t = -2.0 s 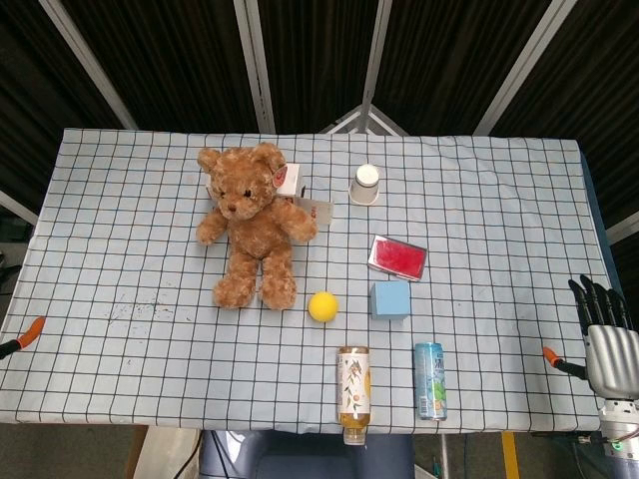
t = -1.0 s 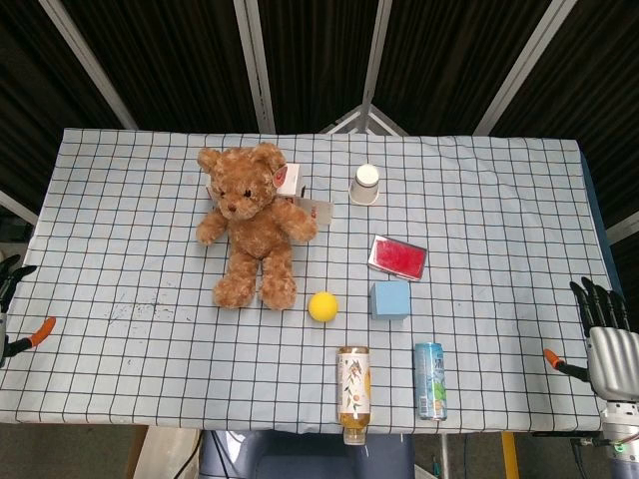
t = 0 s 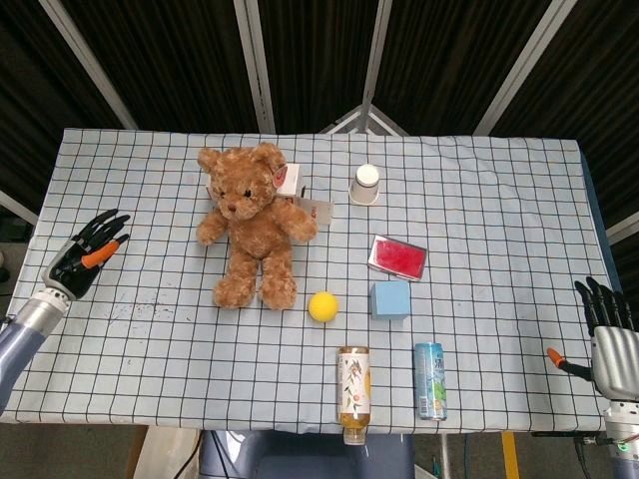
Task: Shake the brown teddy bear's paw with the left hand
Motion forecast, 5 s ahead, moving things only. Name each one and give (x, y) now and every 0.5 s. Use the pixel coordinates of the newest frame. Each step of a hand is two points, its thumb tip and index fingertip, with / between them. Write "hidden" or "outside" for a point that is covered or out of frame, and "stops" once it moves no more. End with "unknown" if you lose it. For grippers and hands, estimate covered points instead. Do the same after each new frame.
left hand: (117, 243)/(130, 217) (157, 228)/(168, 218) (180, 231)/(191, 224) (184, 230)/(193, 217) (200, 231)/(203, 214) (208, 234)/(207, 215) (211, 235)/(207, 211) (208, 233)/(208, 212) (208, 232)/(209, 213) stops

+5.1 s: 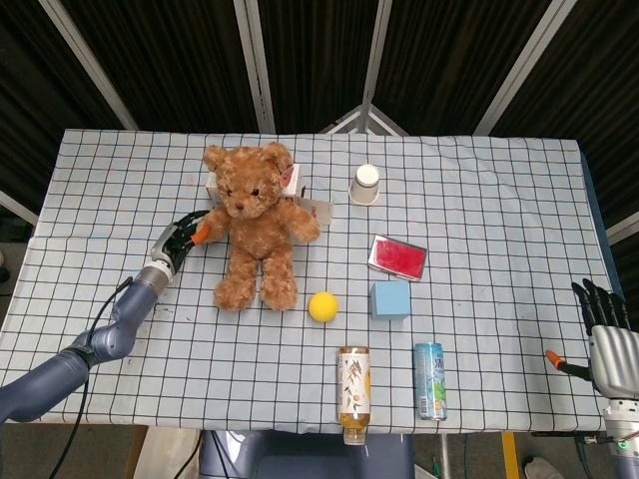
brown teddy bear: (257, 224) (257, 225) (251, 224) (253, 224) (248, 226) (247, 226) (243, 225) (237, 225) (240, 225) (246, 225) (245, 225)
left hand: (209, 227)/(210, 212) (206, 222)/(211, 206) (202, 223)/(206, 208) (204, 221)/(208, 206) (200, 223)/(203, 207) (198, 220)/(201, 203) (193, 219)/(196, 202) (193, 225)/(194, 209) (199, 227)/(198, 211) (202, 222)/(202, 205) (201, 222)/(200, 204)

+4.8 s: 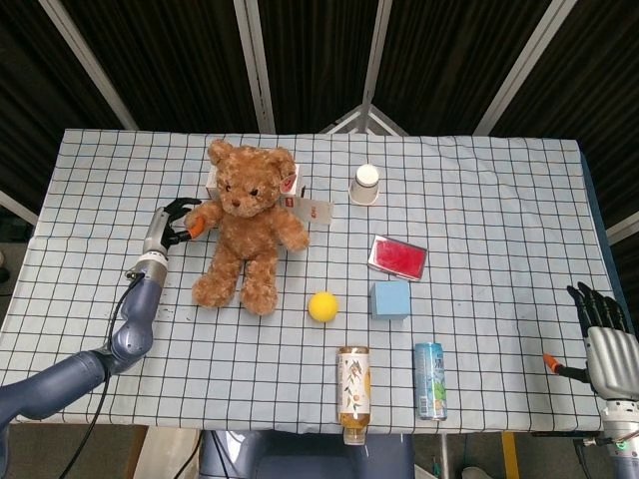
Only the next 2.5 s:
left hand: (202, 220)/(202, 202) (200, 225)/(198, 207) (211, 233)/(191, 200) (192, 252)/(167, 203) (115, 283)/(91, 232) (40, 307)/(10, 260)

